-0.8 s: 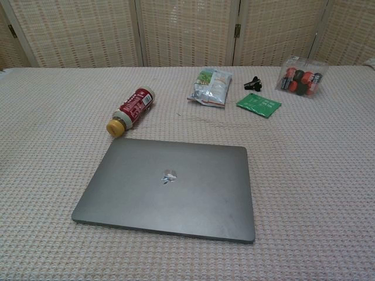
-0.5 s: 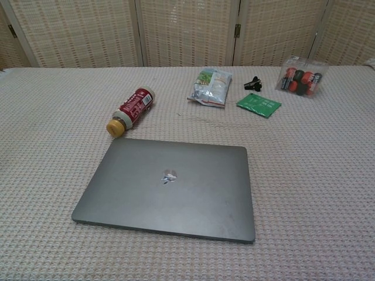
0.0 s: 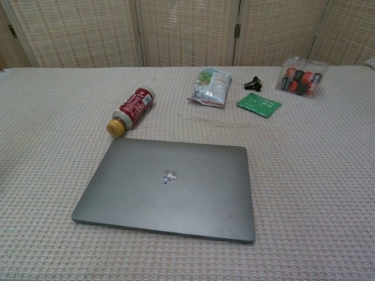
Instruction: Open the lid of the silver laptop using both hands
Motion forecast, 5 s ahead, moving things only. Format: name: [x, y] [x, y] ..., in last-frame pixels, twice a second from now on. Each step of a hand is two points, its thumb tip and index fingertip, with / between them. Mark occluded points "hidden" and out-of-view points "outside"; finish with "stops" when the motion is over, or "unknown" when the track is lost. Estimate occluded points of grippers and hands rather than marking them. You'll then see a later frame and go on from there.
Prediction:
silver laptop: [169, 188] [169, 188] [169, 188] [169, 188] [169, 187] [169, 181] [170, 167] [173, 154] [182, 147] [183, 142] [183, 137]
red-labelled bottle with yellow cap: [132, 111] [132, 111] [132, 111] [132, 111] [131, 110] [130, 110] [125, 108] [121, 106] stops
left robot hand: outside [49, 172]/[91, 106] [107, 203]/[153, 143] [154, 230]/[203, 176] [160, 234]/[205, 180] [159, 223]/[200, 168] [158, 187]/[191, 142] [166, 142]/[192, 107] [182, 117]/[208, 81] [184, 107]/[210, 71] [183, 99]/[207, 64]
right robot hand: outside outside outside outside outside outside outside [374, 143]/[356, 111] [330, 172]/[277, 151] [253, 175]/[210, 162] [235, 180]/[197, 168]

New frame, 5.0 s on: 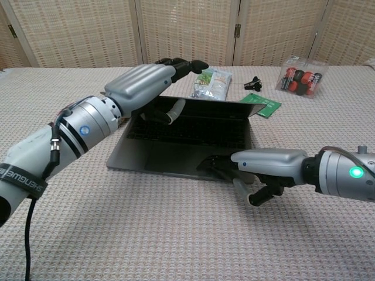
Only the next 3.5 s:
silver laptop: [183, 138] [184, 125] [185, 108] [183, 100] stops
left robot hand: [183, 100]/[208, 66] [180, 80]/[197, 37] [172, 54]/[178, 2] [162, 43]/[166, 0] [146, 41]/[151, 0] [132, 40]/[139, 0] [105, 44]/[119, 0] outside
right robot hand: [236, 180]/[197, 168] [233, 177]/[195, 166] [229, 173]/[192, 162] [227, 169]/[192, 159] [227, 168]/[191, 159] [227, 167]/[192, 158] [268, 124]/[226, 111] [356, 83]/[338, 62]

